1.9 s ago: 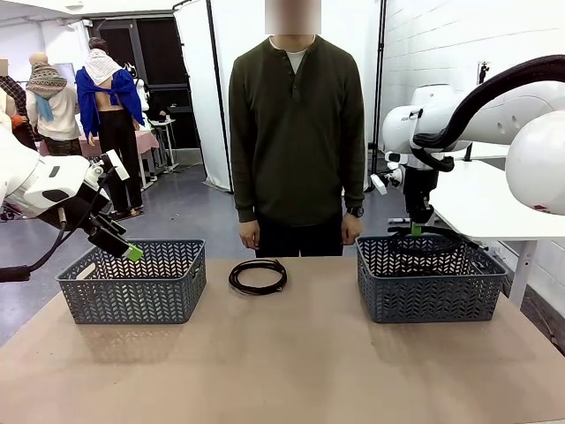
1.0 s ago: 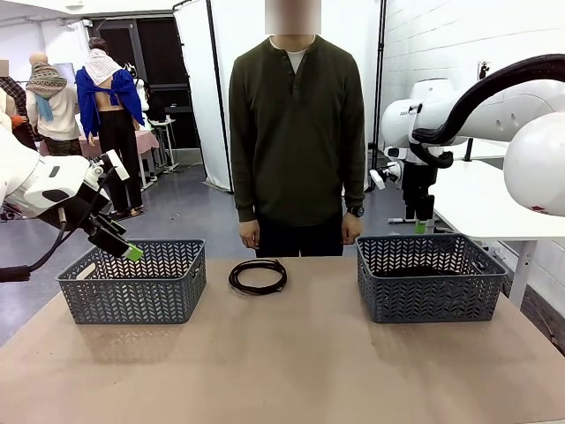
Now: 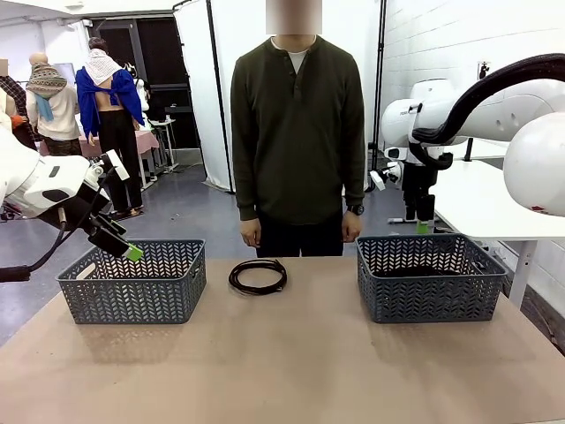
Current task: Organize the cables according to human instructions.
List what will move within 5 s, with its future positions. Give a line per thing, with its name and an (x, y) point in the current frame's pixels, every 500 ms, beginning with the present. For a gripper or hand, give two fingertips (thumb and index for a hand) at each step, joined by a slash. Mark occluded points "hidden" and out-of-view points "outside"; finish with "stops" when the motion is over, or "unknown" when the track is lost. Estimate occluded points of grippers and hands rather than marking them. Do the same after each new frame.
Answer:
hand on the left: (259, 243)/(257, 247) (260, 242)/(258, 246) (260, 242)/(258, 246) (260, 243)/(259, 247) (265, 243)/(263, 247) (276, 241)/(273, 246) (282, 242)/(280, 246) (276, 241)/(274, 246) (265, 243)/(263, 247) (257, 243)/(255, 248) (254, 243)/(252, 247)
hand on the right: (344, 237)/(347, 242) (344, 238)/(347, 243) (347, 238)/(350, 244) (375, 233)/(385, 237) (400, 222)/(415, 227) (398, 231)/(414, 234) stops
robot's right gripper: (411, 222)/(421, 234) (387, 211)/(388, 222) (363, 212)/(357, 226) (344, 244)/(336, 262) (332, 257)/(323, 275) (334, 255)/(325, 273) (334, 255)/(325, 273) (334, 255)/(325, 273) (326, 252)/(314, 268) (308, 244)/(289, 256) (294, 246)/(272, 257)

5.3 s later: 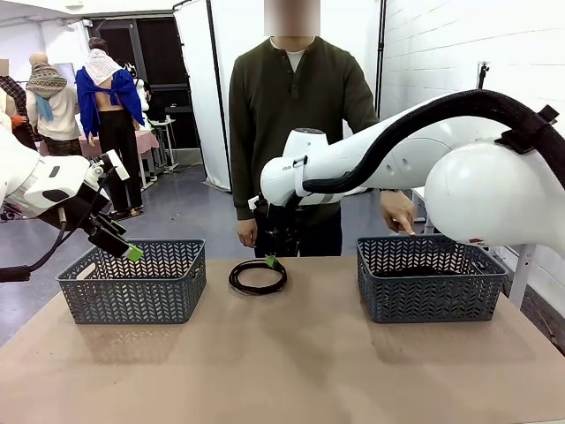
robot's right gripper: (291, 253)/(269, 264) (290, 251)/(268, 262) (290, 251)/(268, 262) (292, 249)/(268, 258) (295, 254)/(270, 262) (299, 256)/(274, 264) (300, 260)/(275, 268) (302, 262)/(276, 270) (302, 266)/(277, 274) stops

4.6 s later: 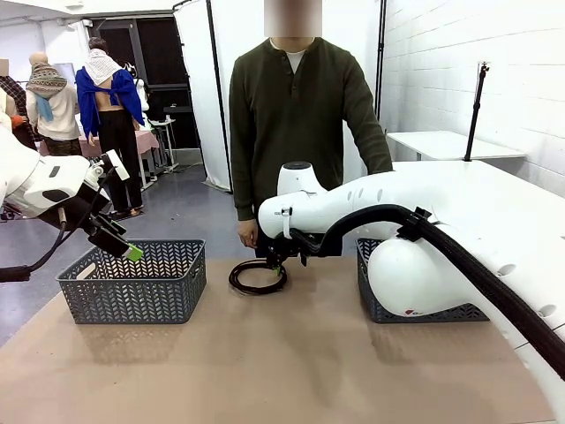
coiled black cable: (258, 276) (260, 276) (262, 276) (265, 276) (278, 262) (291, 247) (307, 235) (314, 233) (314, 233) (340, 218) (371, 207)
robot's right gripper: (303, 266)/(278, 274) (303, 268)/(279, 276) (296, 271)/(283, 275) (289, 273)/(286, 274) (286, 262)/(283, 262) (289, 237)/(286, 238) (315, 221)/(313, 222) (322, 220)/(320, 221) (321, 220)/(320, 221) (340, 206)/(339, 207) (367, 193)/(367, 194)

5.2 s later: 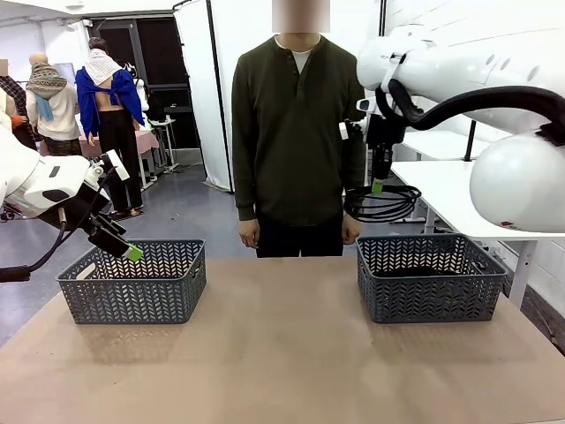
coiled black cable: (382, 204) (407, 211) (416, 217) (416, 219) (416, 220) (418, 227) (422, 238) (426, 248) (425, 253) (422, 257) (418, 269)
robot's right gripper: (378, 193)/(378, 194) (395, 198)/(396, 199) (400, 209)/(402, 210) (400, 208)/(402, 210) (400, 208)/(402, 210) (398, 215)/(400, 216) (407, 225)/(409, 227) (410, 235)/(412, 237) (409, 240)/(411, 242) (407, 242)/(409, 244) (404, 239)/(409, 245)

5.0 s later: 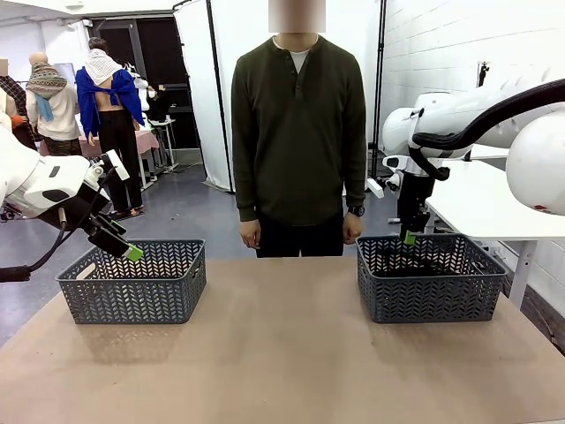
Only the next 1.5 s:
hand on the left: (258, 244)/(256, 248) (252, 245)/(251, 249) (247, 246)/(245, 250) (241, 246)/(240, 251)
hand on the right: (345, 238)/(348, 244) (340, 240)/(342, 245) (334, 241)/(337, 247) (328, 243)/(331, 248)
robot's right gripper: (404, 239)/(409, 245) (402, 228)/(413, 239) stops

